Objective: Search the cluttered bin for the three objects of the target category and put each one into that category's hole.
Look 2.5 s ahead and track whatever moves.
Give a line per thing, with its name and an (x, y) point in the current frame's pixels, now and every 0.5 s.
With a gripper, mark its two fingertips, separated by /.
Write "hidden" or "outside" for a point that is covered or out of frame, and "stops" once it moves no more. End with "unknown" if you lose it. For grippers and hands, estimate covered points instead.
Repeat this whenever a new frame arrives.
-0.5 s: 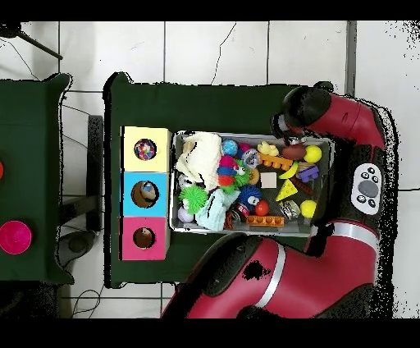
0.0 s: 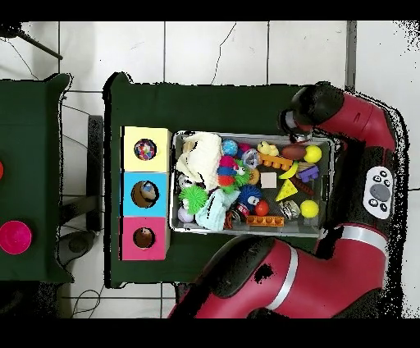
gripper: (294, 133)/(294, 133) (288, 135)/(288, 135) (262, 131)/(262, 131) (240, 124)/(240, 124) (248, 125)/(248, 125) (254, 138)/(254, 138)

